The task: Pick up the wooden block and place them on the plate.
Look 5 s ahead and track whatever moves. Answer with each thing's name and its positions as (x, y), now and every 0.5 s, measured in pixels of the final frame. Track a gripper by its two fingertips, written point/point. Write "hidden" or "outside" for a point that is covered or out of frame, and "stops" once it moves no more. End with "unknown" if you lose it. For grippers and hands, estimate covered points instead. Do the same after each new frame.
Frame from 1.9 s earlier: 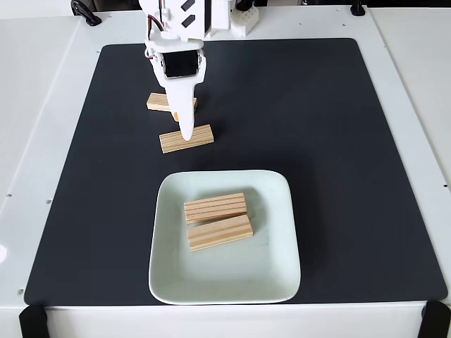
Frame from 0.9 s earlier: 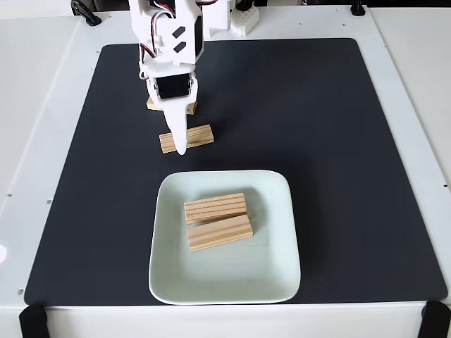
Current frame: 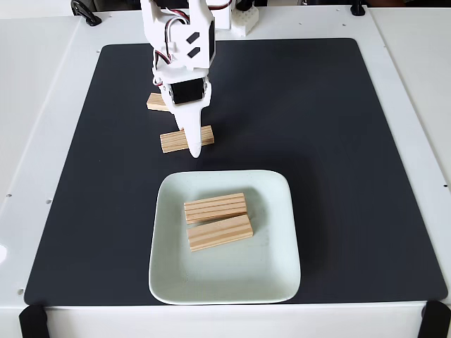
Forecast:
wooden block: (187, 139) (187, 138) (186, 134) (195, 141) (204, 147) (210, 155) (212, 178) (212, 178) (212, 178) (213, 188) (213, 194)
gripper: (185, 136)/(194, 156) (185, 136)/(189, 145) (187, 132)/(190, 138) (216, 80)/(217, 81) (218, 123)/(217, 129) (213, 153)/(212, 161) (215, 175)/(214, 183) (215, 175)/(214, 183) (215, 175)/(214, 183) (216, 185)/(215, 194) (215, 186)/(213, 201)

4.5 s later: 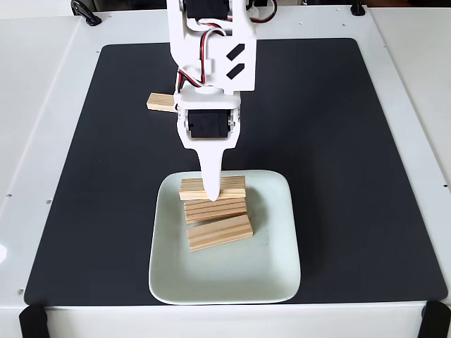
wooden block: (213, 188) (213, 194) (214, 200) stops
gripper: (216, 185)/(215, 194) (215, 186)/(213, 201) (214, 177)/(211, 202) (215, 165)/(215, 166) (218, 122)/(218, 122) (204, 83)/(204, 83) (168, 76)/(168, 76) (164, 79)/(164, 79) (171, 86)/(161, 104) (181, 79)/(174, 105) (178, 85)/(171, 112)

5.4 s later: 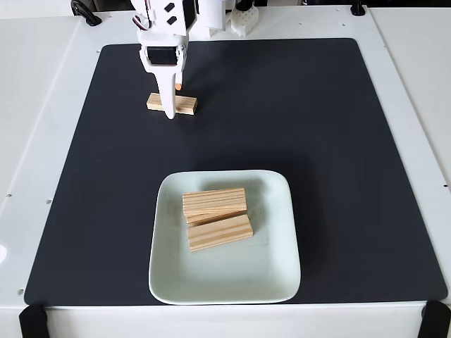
wooden block: (172, 104) (172, 104) (172, 105) (172, 107) (179, 90) (182, 84) (189, 131) (204, 159) (220, 164) (222, 165) (214, 170)
gripper: (180, 88)/(173, 117) (176, 98)/(168, 128) (176, 101)/(170, 124) (177, 102)/(175, 110) (178, 93)/(175, 100) (184, 80)/(181, 83) (197, 136)/(194, 142) (211, 168)/(209, 175) (224, 164)/(222, 171) (225, 166)/(222, 173) (222, 163)/(219, 171)

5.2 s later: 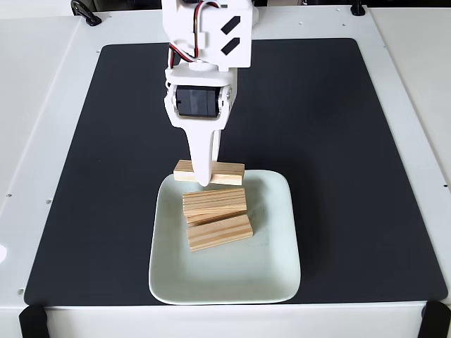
wooden block: (209, 173) (211, 173) (211, 173) (213, 185) (215, 196) stops
gripper: (212, 170)/(208, 178) (213, 171)/(210, 179) (213, 171)/(211, 180) (214, 172)/(208, 186) (213, 171)/(202, 203) (218, 145)/(218, 146) (235, 87)/(235, 87) outside outside (221, 45)/(221, 45) (222, 76)/(222, 76)

